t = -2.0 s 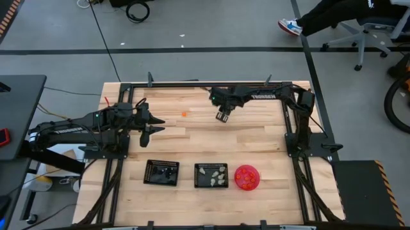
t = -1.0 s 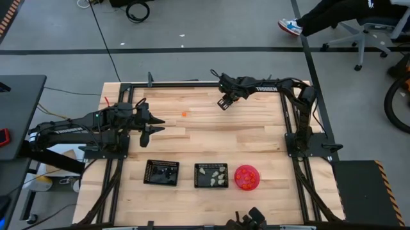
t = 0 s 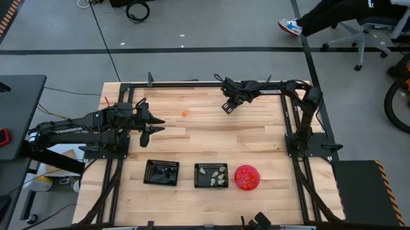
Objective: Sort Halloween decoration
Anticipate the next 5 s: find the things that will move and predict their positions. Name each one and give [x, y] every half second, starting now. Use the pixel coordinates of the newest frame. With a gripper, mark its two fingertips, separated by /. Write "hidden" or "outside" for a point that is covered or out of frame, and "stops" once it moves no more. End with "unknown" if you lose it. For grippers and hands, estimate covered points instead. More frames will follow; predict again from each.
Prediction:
robot's right gripper: [232, 103]/[235, 99] [233, 106]/[237, 102] [233, 107]/[237, 104] [235, 108]/[237, 106] [234, 109]/[236, 107] [230, 117]/[232, 114] [218, 137]/[219, 135] [213, 156]/[214, 153] [217, 176]/[217, 173] [216, 182]/[216, 178] [216, 178]/[216, 173]

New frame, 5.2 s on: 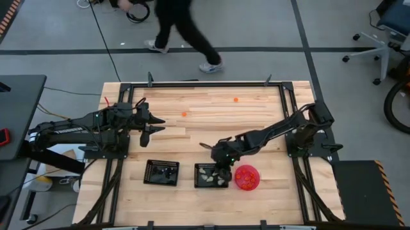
robot's right gripper: [215, 173]/[215, 168] [210, 136]/[212, 132] [226, 111]/[229, 107] [231, 100]/[237, 96] [232, 99]/[238, 95] [233, 101]/[239, 97] [234, 100]/[236, 99] [232, 105]/[235, 103] [227, 113]/[229, 110] [222, 133]/[224, 130] [222, 153]/[223, 149]

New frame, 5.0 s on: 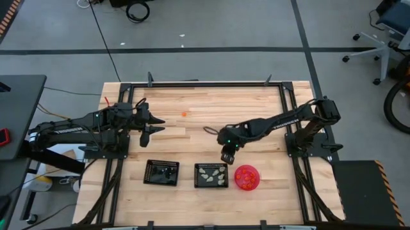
robot's right gripper: [222, 153]/[223, 149] [226, 167]/[227, 163] [245, 177]/[245, 173] [246, 178]/[247, 174] [245, 179]/[247, 174] [234, 174]/[235, 168] [212, 157]/[213, 151] [202, 138]/[204, 132] [183, 128]/[186, 122] [180, 117]/[183, 111] [180, 112]/[184, 106]

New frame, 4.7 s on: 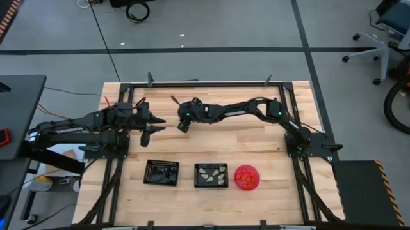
robot's right gripper: [180, 116]/[183, 110] [181, 113]/[185, 107] [180, 113]/[184, 107] [180, 111]/[184, 106] [181, 115]/[185, 110] [183, 114]/[187, 109] [185, 112]/[189, 107] [186, 113]/[190, 108] [189, 115]/[192, 110] stops

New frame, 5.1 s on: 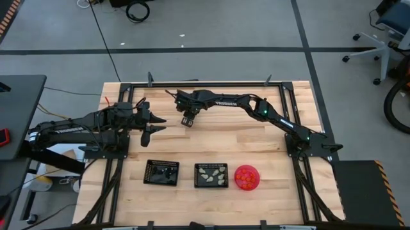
robot's right gripper: [188, 115]/[189, 112] [188, 116]/[189, 112] [186, 118]/[187, 114] [187, 124]/[188, 121] [195, 139]/[195, 135] [203, 149]/[203, 145] [214, 157]/[214, 153] [217, 169]/[217, 164] [221, 179]/[220, 174] [224, 185]/[223, 180] [245, 177]/[244, 172]

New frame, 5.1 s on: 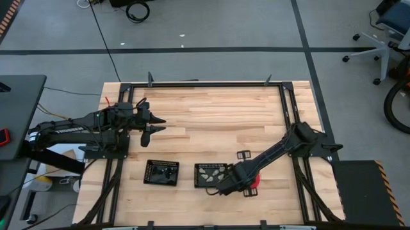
robot's left gripper: [165, 123]/[165, 128] [165, 123]/[165, 128] [165, 123]/[165, 128] [166, 122]/[166, 127] [167, 120]/[167, 125] [168, 114]/[168, 119] [157, 113]/[158, 118] [151, 114]/[152, 119] [154, 116]/[155, 121] [154, 116]/[155, 121] [159, 119]/[159, 124]
robot's right gripper: [249, 175]/[248, 171] [253, 178]/[253, 173] [250, 179]/[250, 173] [251, 176]/[251, 168] [229, 154]/[230, 147] [239, 101]/[244, 95] [263, 89]/[268, 84] [274, 98]/[277, 92] [271, 106]/[274, 100] [267, 111]/[269, 105] [261, 115]/[263, 109]

